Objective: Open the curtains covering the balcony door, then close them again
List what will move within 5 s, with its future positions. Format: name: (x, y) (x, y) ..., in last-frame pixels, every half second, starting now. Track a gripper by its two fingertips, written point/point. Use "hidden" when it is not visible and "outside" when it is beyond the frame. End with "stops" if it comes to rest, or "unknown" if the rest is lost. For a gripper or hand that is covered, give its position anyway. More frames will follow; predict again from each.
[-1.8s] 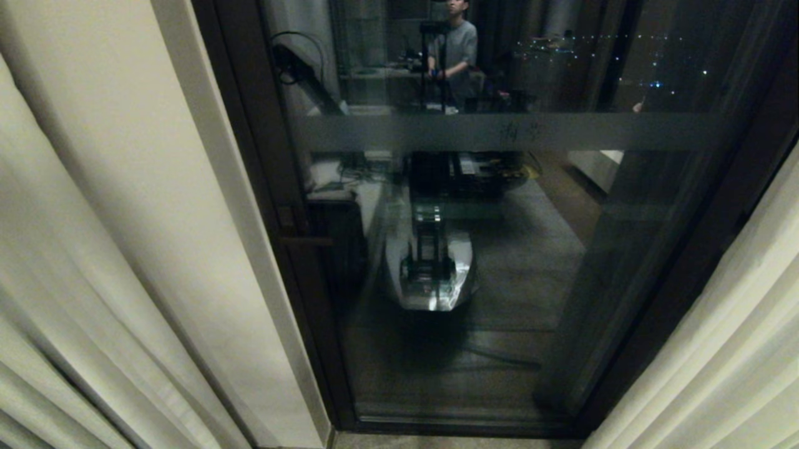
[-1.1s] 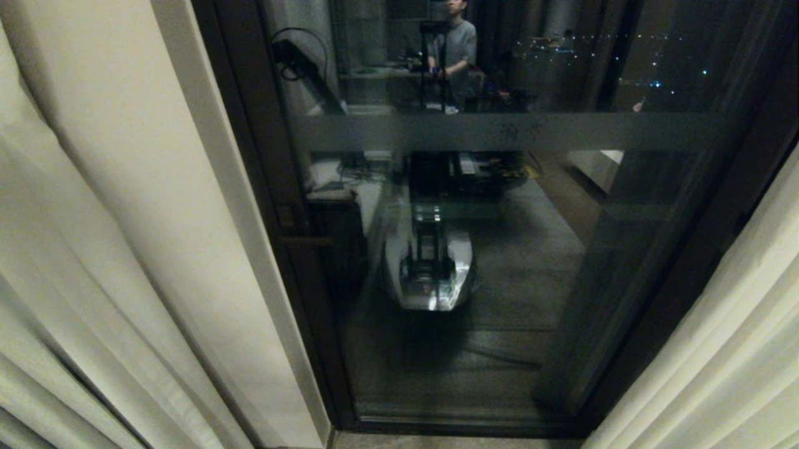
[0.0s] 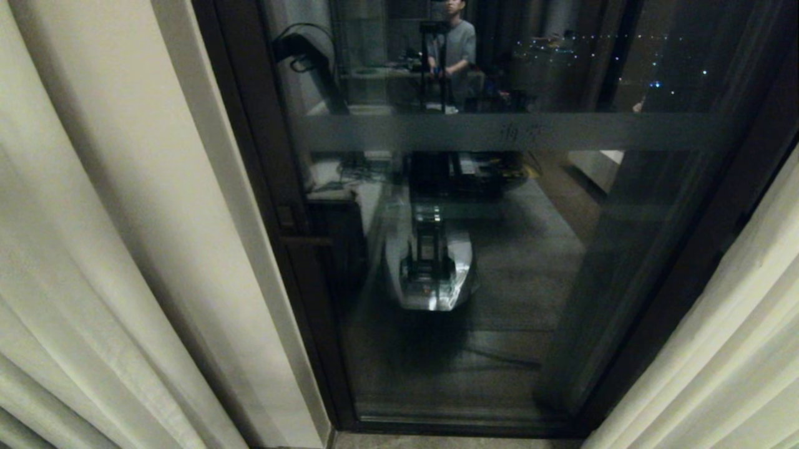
cream pleated curtain: (79, 299) (80, 294) (89, 287) (96, 281) stops
left gripper: outside outside outside outside outside (133, 274)/(135, 283) (103, 375)/(106, 382) (77, 445)/(81, 448) outside outside outside

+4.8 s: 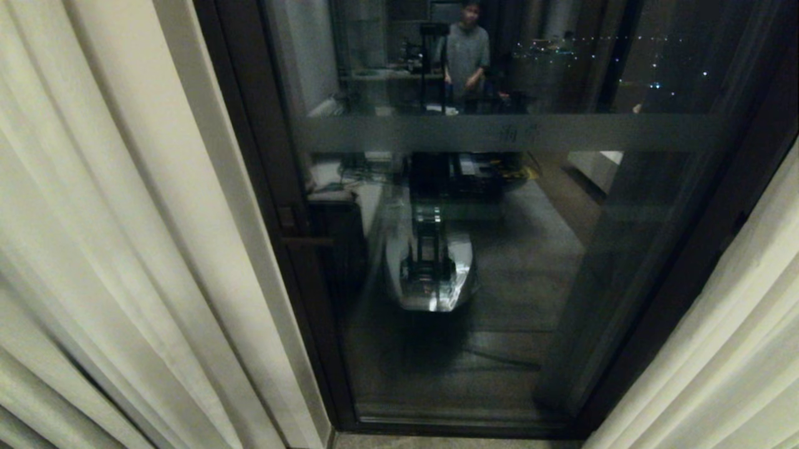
cream pleated curtain: (99, 276) (99, 276) (99, 276) (96, 279) (93, 283) (88, 291) (74, 318) (70, 325) stops
cream pleated curtain: (730, 349) (730, 349) (730, 349) (728, 342) (726, 334) (721, 319) (707, 276) (698, 265) stops

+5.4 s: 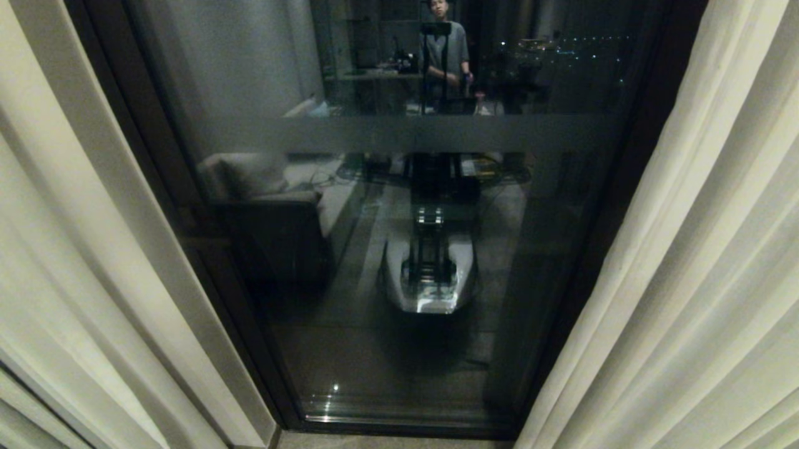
right gripper: outside outside outside outside (687, 148)/(770, 137) (659, 122)/(742, 109) (652, 104)/(731, 92) (659, 104)/(705, 94) (668, 99)/(688, 92) (679, 87)/(686, 82) (684, 86)/(690, 81)

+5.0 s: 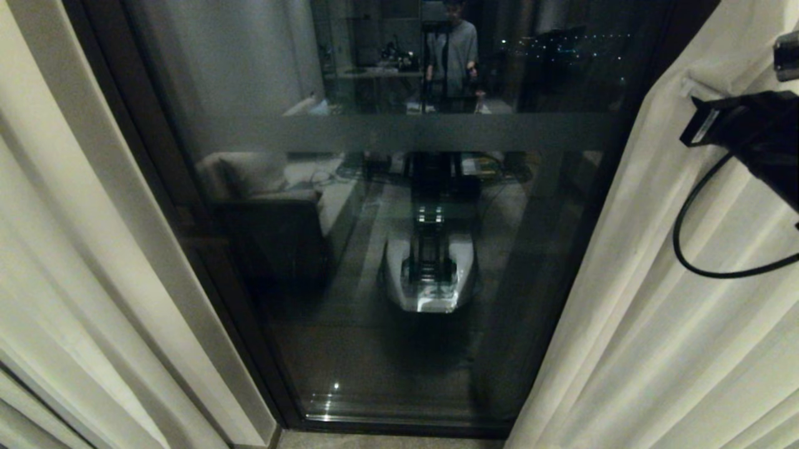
cream pleated curtain: (70, 328) (70, 328) (70, 328) (70, 328) (69, 330) (66, 342) (62, 360) (57, 375) (51, 388) (46, 400) (40, 410)
cream pleated curtain: (687, 256) (689, 257) (694, 258) (697, 259) (695, 258) (688, 257) (677, 252) (669, 248) (663, 246) stops
right gripper: (684, 86)/(690, 81) (690, 89)/(696, 84) (701, 94)/(707, 89) (711, 97)/(718, 92) (710, 97)/(716, 92) (712, 101)/(718, 96) (714, 107)/(720, 102) stops

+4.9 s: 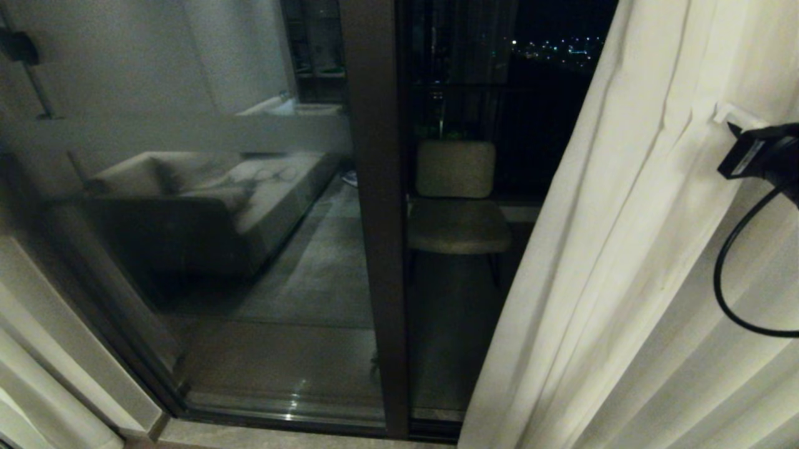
cream pleated curtain: (41, 408) (35, 416) (29, 423) (24, 426) stops
cream pleated curtain: (658, 246) (656, 245) (654, 243) (654, 240) (666, 237) (672, 238) (671, 239) (677, 242) (686, 247) (699, 255) (700, 258)
right gripper: (715, 112)/(722, 107) (717, 112)/(723, 107) (719, 112)/(725, 107) (725, 110)/(731, 105) (725, 113)/(732, 108) (719, 114)/(726, 109) (728, 107)/(734, 102) (758, 94)/(764, 89) (775, 86)/(782, 81) outside outside

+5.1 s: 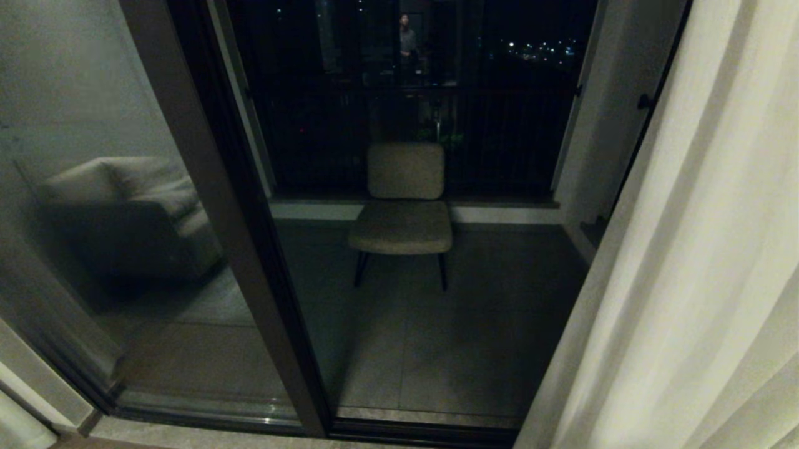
cream pleated curtain: (700, 259) (706, 261) (713, 268) (720, 289) (720, 305) (722, 312) (721, 305) (719, 294) (711, 287) stops

